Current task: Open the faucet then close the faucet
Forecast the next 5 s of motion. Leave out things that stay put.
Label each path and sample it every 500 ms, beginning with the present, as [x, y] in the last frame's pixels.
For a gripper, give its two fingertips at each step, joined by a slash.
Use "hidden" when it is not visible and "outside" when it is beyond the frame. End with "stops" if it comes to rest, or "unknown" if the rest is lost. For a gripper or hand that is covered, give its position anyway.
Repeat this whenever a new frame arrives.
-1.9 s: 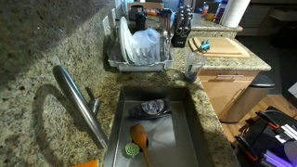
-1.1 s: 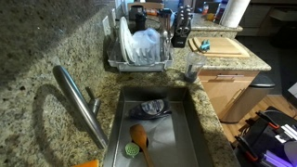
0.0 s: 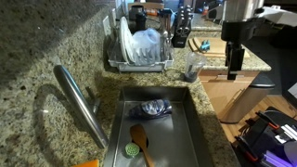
gripper: [227, 65]/[230, 77] [199, 69]/[197, 81] [179, 89]/[178, 104] [154, 92]/[150, 108] [137, 91]/[131, 108] [113, 88]/[104, 104] [111, 85]/[101, 100] [103, 84]/[92, 96] [102, 85]/[91, 98] [101, 86]/[90, 99] [98, 86]/[89, 97]

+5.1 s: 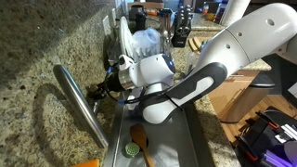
gripper: [98, 86]/[90, 95] [92, 89]/[90, 92] [93, 89]/[91, 91] [98, 84]/[91, 89] [95, 68]/[76, 75] [128, 47]/[113, 52] [132, 54]/[117, 58] [137, 75]/[122, 80] [129, 86]/[115, 93] [126, 85]/[112, 91] [116, 86]/[101, 90]

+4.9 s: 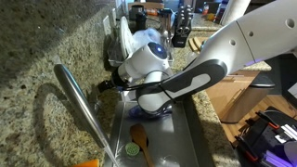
gripper: [116, 86]/[101, 90] [112, 88]/[96, 93] [111, 89]/[95, 93] [97, 74]/[79, 77] [97, 68]/[78, 68] [104, 38]/[85, 35] [113, 52]/[96, 52] [116, 56]/[100, 56] [121, 67]/[105, 69] [103, 83]/[85, 84] [100, 84]/[82, 85]

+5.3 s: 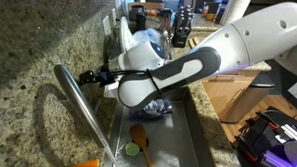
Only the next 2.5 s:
gripper: [99, 85]/[81, 83] [93, 75]/[75, 69] [108, 75]/[92, 72] [109, 82]/[93, 80] [111, 91]/[96, 90] [104, 87]/[88, 89]

